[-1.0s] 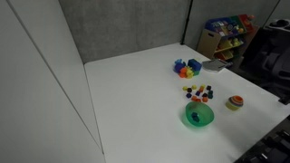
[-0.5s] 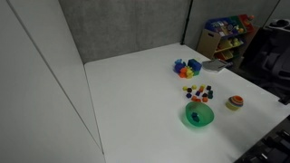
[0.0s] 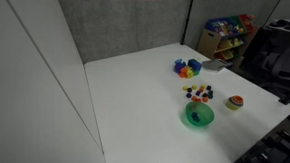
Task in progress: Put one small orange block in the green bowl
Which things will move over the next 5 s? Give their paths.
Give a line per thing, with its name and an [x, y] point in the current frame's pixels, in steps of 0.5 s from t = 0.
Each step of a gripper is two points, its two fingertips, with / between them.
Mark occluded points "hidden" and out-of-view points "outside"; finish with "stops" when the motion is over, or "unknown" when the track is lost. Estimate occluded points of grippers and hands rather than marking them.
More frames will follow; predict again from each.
gripper: outside [278, 43]/[262, 44] [261, 65]/[243, 67] [250, 76]/[232, 77] [247, 78]/[229, 79] [229, 86]/[212, 86] [216, 90]/[200, 89] [211, 95]/[196, 94] [208, 100]/[195, 98] [207, 105]/[193, 103] [203, 105]/[191, 103]

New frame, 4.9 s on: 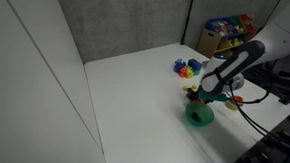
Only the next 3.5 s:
small orange block: [195, 105] [195, 105] [198, 100] [201, 97] [200, 108] [199, 120] stops
gripper: [204, 105]/[191, 103] [199, 105]/[194, 105] [197, 100]/[192, 99] [204, 96]/[200, 95] [223, 96]/[210, 97] [229, 86]/[212, 88] [239, 69]/[223, 72] [262, 60]/[247, 66]

